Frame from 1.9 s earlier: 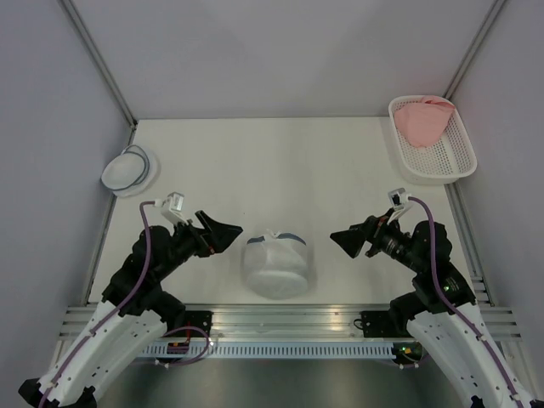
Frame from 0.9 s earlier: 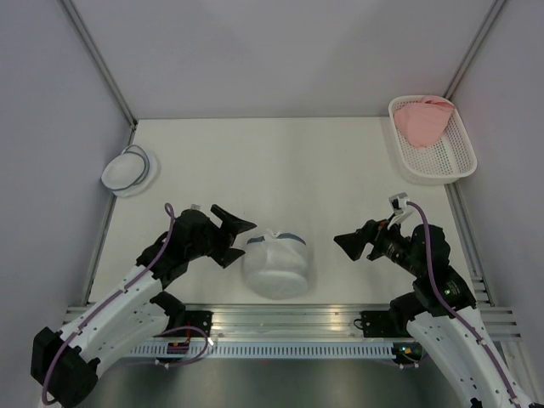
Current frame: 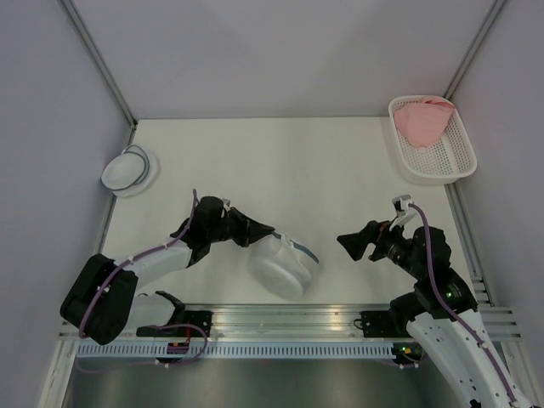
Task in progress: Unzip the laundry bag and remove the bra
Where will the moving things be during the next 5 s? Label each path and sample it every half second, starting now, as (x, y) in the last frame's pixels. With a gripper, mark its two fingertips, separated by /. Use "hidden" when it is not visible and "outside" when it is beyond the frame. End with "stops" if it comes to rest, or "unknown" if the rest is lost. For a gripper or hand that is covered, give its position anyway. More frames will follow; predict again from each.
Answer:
white mesh laundry bag: (284, 266) (280, 245) (277, 223) (274, 220) (258, 237) (254, 236) (257, 242) stops
robot's left gripper: (273, 229)/(273, 229) (269, 189)/(269, 189) (255, 225)/(255, 225) (256, 228)/(256, 228) (247, 215)/(247, 215) (238, 219)/(238, 219) (244, 230)/(244, 230) (244, 233)/(244, 233) stops
robot's right gripper: (339, 237)/(359, 231) (339, 232)/(361, 228) (319, 240)/(344, 233) (299, 241)/(329, 233) (270, 256)/(292, 249) (247, 276)/(264, 270) (256, 264)/(273, 260) (253, 257)/(266, 255) (259, 252)/(259, 252) (255, 268)/(270, 263) (259, 253)/(271, 250)

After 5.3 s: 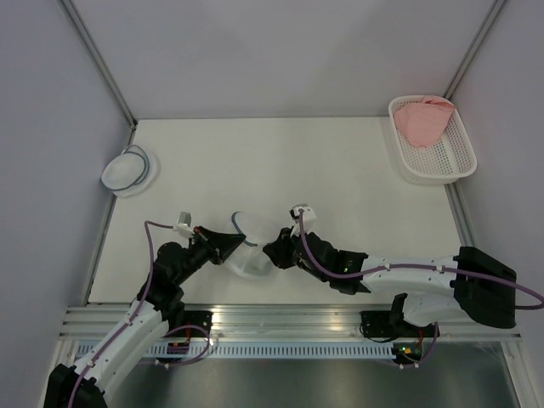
white mesh laundry bag: (254, 245) (256, 245) (257, 243) (266, 239) (267, 242) (266, 245) (267, 246) (266, 246) (266, 247) (270, 249) (287, 244)
robot's left gripper: (244, 236)/(244, 236) (245, 237)/(245, 237) (249, 240)/(249, 240) (258, 220)/(258, 220) (257, 229)/(257, 229) (257, 235)/(257, 235) (257, 236)/(257, 236) (256, 237)/(256, 237) (255, 238)/(255, 238) (257, 242)/(257, 242) (266, 224)/(266, 224)
robot's right gripper: (264, 247)/(267, 247) (274, 252)/(274, 252) (299, 255)/(299, 255) (314, 253)/(329, 251) (290, 257)/(307, 252) (276, 263)/(286, 258) (282, 275)/(291, 270) (273, 268)/(281, 264) (280, 259)/(280, 259) (288, 263)/(288, 263) (294, 256)/(294, 256)

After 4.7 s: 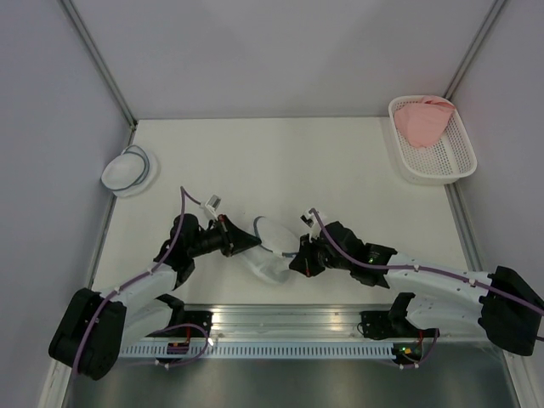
white mesh laundry bag: (272, 250) (301, 238) (301, 236) (292, 239) (291, 240) (288, 243) (287, 244) (285, 244) (284, 245) (282, 247) (280, 251)
robot's left gripper: (260, 239)/(260, 239) (269, 209)/(272, 204) (279, 220)/(284, 213) (276, 234)/(286, 222) (273, 244)/(283, 232) (278, 251)/(290, 239) (286, 241)/(286, 241) (285, 239)/(285, 239) (285, 242)/(285, 242) (281, 244)/(281, 244) (276, 250)/(276, 250)
robot's right gripper: (291, 265)/(291, 265) (307, 238)/(307, 238) (306, 235)/(306, 235) (291, 252)/(291, 252) (296, 250)/(296, 250) (289, 257)/(289, 257) (283, 274)/(298, 263) (282, 274)/(300, 263) (277, 268)/(291, 262) (286, 257)/(287, 257) (302, 261)/(302, 261)

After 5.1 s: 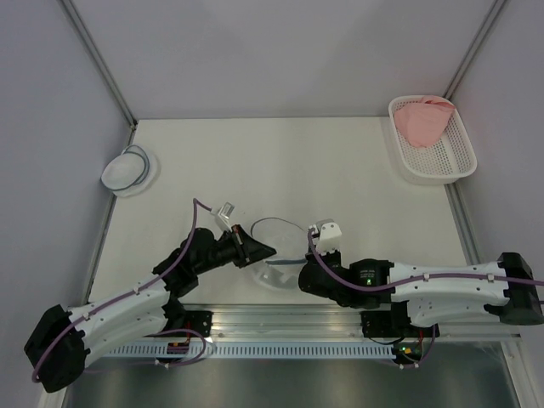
white mesh laundry bag: (280, 252) (293, 246) (308, 241) (314, 238) (305, 239) (297, 238) (298, 236) (306, 230) (293, 233) (290, 233) (295, 230)
robot's left gripper: (274, 249)/(274, 249) (294, 217)/(294, 217) (267, 237)/(280, 233) (281, 259)/(292, 251) (291, 250)/(292, 250) (283, 245)/(283, 245) (280, 221)/(281, 221) (266, 238)/(278, 233) (282, 253)/(283, 253) (278, 250)/(278, 250) (284, 221)/(285, 220)
robot's right gripper: (311, 263)/(311, 263) (331, 243)/(332, 243) (315, 252)/(316, 252) (299, 262)/(299, 262) (295, 268)/(296, 267) (321, 264)/(322, 264) (328, 252)/(328, 252) (305, 259)/(306, 259) (284, 265)/(284, 265) (311, 261)/(312, 261) (326, 244)/(326, 244)

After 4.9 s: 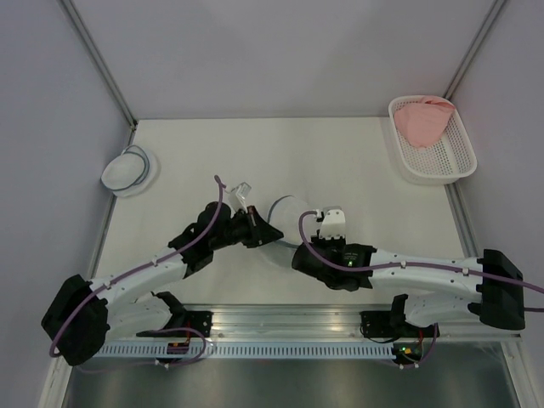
white mesh laundry bag: (288, 231) (317, 227) (311, 236) (309, 240) (289, 236) (289, 234) (298, 235) (300, 234) (304, 233) (301, 236) (298, 238)
robot's left gripper: (281, 233)/(281, 233) (266, 228)/(279, 223) (275, 245)/(286, 239) (286, 244)/(286, 244) (266, 232)/(266, 232) (268, 239)/(268, 239) (241, 241)/(257, 234) (261, 244)/(275, 239) (281, 241)/(281, 241) (270, 235)/(270, 235) (262, 242)/(262, 242)
robot's right gripper: (326, 247)/(327, 247) (313, 251)/(314, 251) (290, 265)/(290, 265) (288, 270)/(288, 269) (309, 266)/(310, 266) (322, 251)/(323, 251) (336, 252)/(336, 252) (334, 254)/(334, 254) (332, 254)/(336, 254) (322, 241)/(355, 241) (303, 243)/(334, 238)

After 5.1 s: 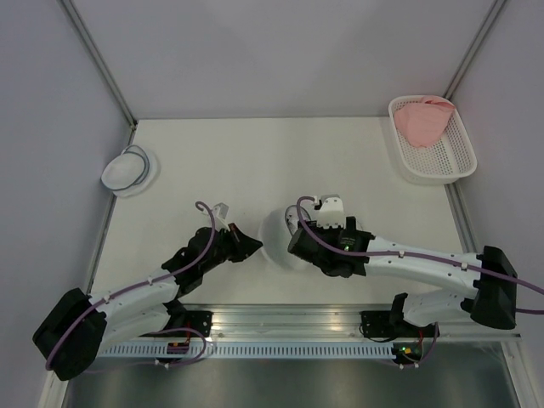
white mesh laundry bag: (298, 239) (299, 240) (300, 240) (301, 241) (307, 241) stops
white bra: (294, 231) (293, 232) (294, 232) (308, 226) (363, 183) (418, 151) (445, 87) (430, 120) (418, 151) stops
robot's right gripper: (311, 242)/(342, 239) (300, 243)/(330, 238) (298, 240)/(310, 237) (316, 229)/(316, 229) (369, 165)/(369, 165) (437, 118)/(437, 118) (472, 54)/(472, 54) (435, 125)/(435, 125) (406, 118)/(426, 134) (313, 222)/(333, 224) (287, 244)/(303, 239)

